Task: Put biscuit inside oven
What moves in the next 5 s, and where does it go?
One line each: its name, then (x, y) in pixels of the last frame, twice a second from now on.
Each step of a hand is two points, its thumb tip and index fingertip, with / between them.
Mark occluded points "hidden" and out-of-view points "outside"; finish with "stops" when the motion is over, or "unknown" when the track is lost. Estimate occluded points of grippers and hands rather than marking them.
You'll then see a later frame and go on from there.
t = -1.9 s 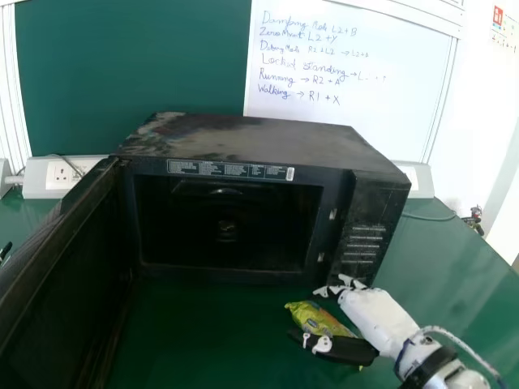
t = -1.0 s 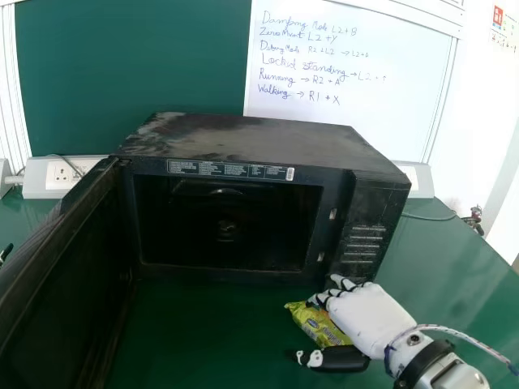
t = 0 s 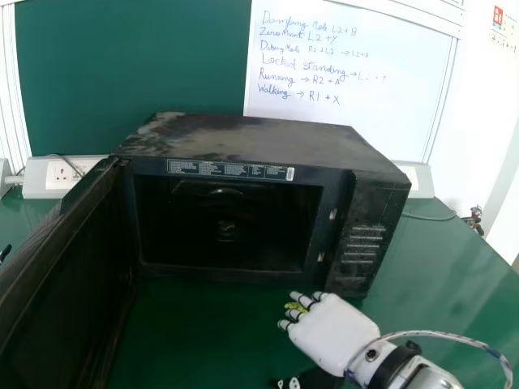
right robot hand: (270, 384)/(281, 327) (274, 387)/(278, 337) (276, 379)/(282, 328) (286, 358)/(307, 304) (293, 352)/(320, 304) (291, 348)/(321, 305) (293, 344)/(322, 305) (304, 330)/(330, 298) (356, 293)/(362, 277) (365, 301)/(367, 301) (370, 293)/(363, 301)
left robot hand: (1, 267)/(11, 246) (1, 268)/(10, 247) (1, 268)/(10, 247) (1, 268)/(10, 248) (1, 268)/(9, 248) (1, 268)/(8, 247) (5, 263)/(7, 247) (10, 256)/(6, 246) (13, 252)/(6, 246) stops

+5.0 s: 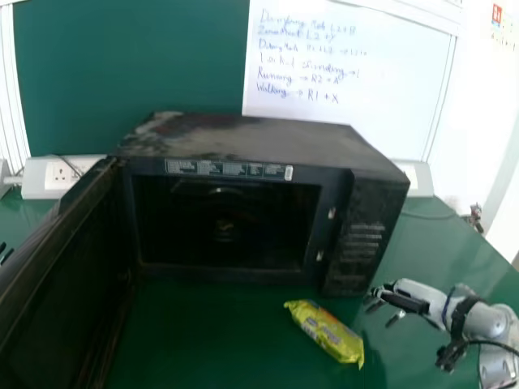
yellow-green biscuit packet: (326, 333) (326, 333) (294, 335) (263, 336) (252, 339) (262, 341) stops
right robot hand: (370, 293)/(363, 301) (375, 276)/(355, 299) (358, 273)/(331, 300) (342, 270)/(307, 300) (348, 270)/(318, 296) (339, 280)/(342, 277) (278, 299)/(310, 269) (246, 322)/(284, 294) (228, 340)/(271, 315) (244, 341)/(286, 317) (249, 348)/(289, 323)
left robot hand: (13, 249)/(5, 243) (13, 248)/(5, 241) (8, 251)/(6, 241) (4, 254)/(7, 240) (7, 252)/(7, 240) (13, 253)/(12, 239) (9, 261)/(20, 237) (13, 260)/(24, 236) (25, 249)/(27, 234) (29, 243)/(25, 234) (32, 240)/(23, 234)

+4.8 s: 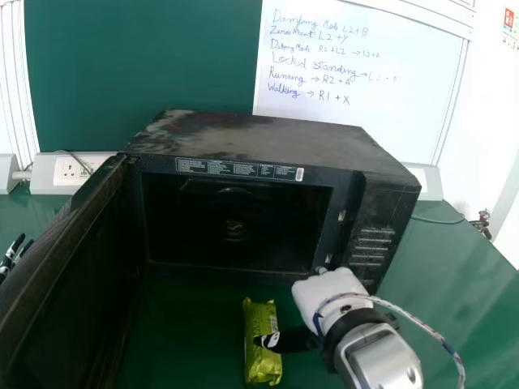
yellow-green biscuit packet: (263, 341) (262, 342) (252, 340) (241, 336) (234, 334) (227, 333) (222, 332) (217, 332) (215, 333) stops
right robot hand: (254, 341)/(295, 318) (242, 357)/(281, 331) (230, 363)/(267, 334) (219, 357)/(257, 328) (211, 353)/(249, 323) (204, 351)/(241, 319) (199, 343)/(235, 316) (195, 334)/(230, 314) (194, 326)/(225, 311) (195, 320)/(221, 309) (191, 327)/(219, 311)

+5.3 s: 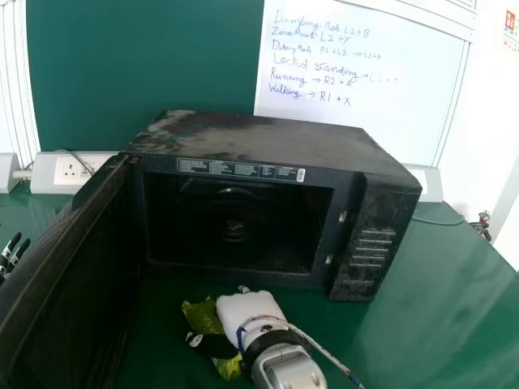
yellow-green biscuit packet: (212, 338) (212, 335) (212, 335) (212, 335) (208, 335) (208, 334) (208, 331) (207, 318) (214, 290) (219, 270) (218, 262)
right robot hand: (187, 336)/(219, 314) (177, 349)/(218, 312) (183, 348)/(222, 312) (190, 355)/(226, 322) (191, 353)/(219, 324) (193, 345)/(217, 320) (193, 336)/(221, 317) (191, 323)/(220, 304) (198, 294)/(227, 276) (204, 275)/(231, 256) (204, 268)/(229, 248)

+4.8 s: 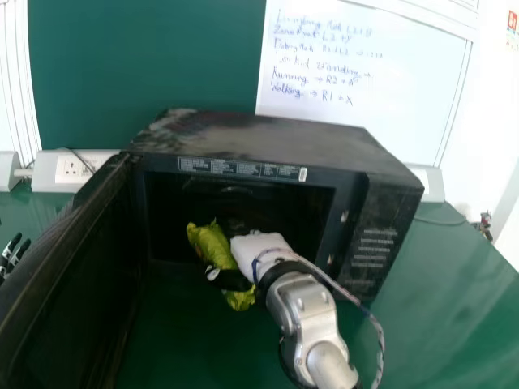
yellow-green biscuit packet: (221, 264) (214, 259) (210, 250) (207, 242) (205, 234) (205, 230) (205, 223) (204, 211) (203, 204) (203, 198) (205, 196)
right robot hand: (206, 270)/(232, 250) (200, 266)/(225, 246) (197, 257)/(220, 237) (195, 248)/(216, 229) (194, 241)/(214, 222) (194, 237)/(213, 218) (194, 230)/(213, 210) (194, 218)/(213, 198) (194, 212)/(212, 192) (195, 208)/(211, 187) (197, 205)/(214, 185)
left robot hand: (30, 240)/(21, 233) (29, 241)/(20, 235) (29, 242)/(20, 236) (29, 243)/(20, 236) (28, 243)/(18, 237) (28, 244)/(18, 237) (27, 244)/(18, 238) (27, 245)/(17, 238) (26, 245)/(16, 239) (24, 246)/(14, 240) (20, 250)/(10, 244)

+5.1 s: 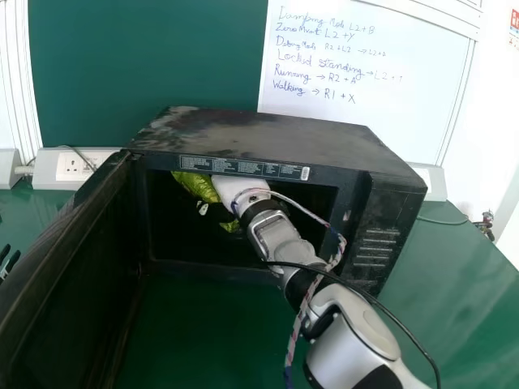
yellow-green biscuit packet: (206, 196) (211, 196) (215, 227) (210, 225) (211, 224) (212, 224) (210, 226) stops
right robot hand: (198, 205)/(215, 185) (202, 205)/(219, 185) (197, 206)/(216, 177) (183, 185)/(204, 169) (182, 183)/(200, 168) (178, 191)/(195, 174) (180, 202)/(197, 182) (188, 215)/(203, 193) (197, 223)/(210, 201) (216, 217)/(227, 201) (237, 204)/(241, 195)

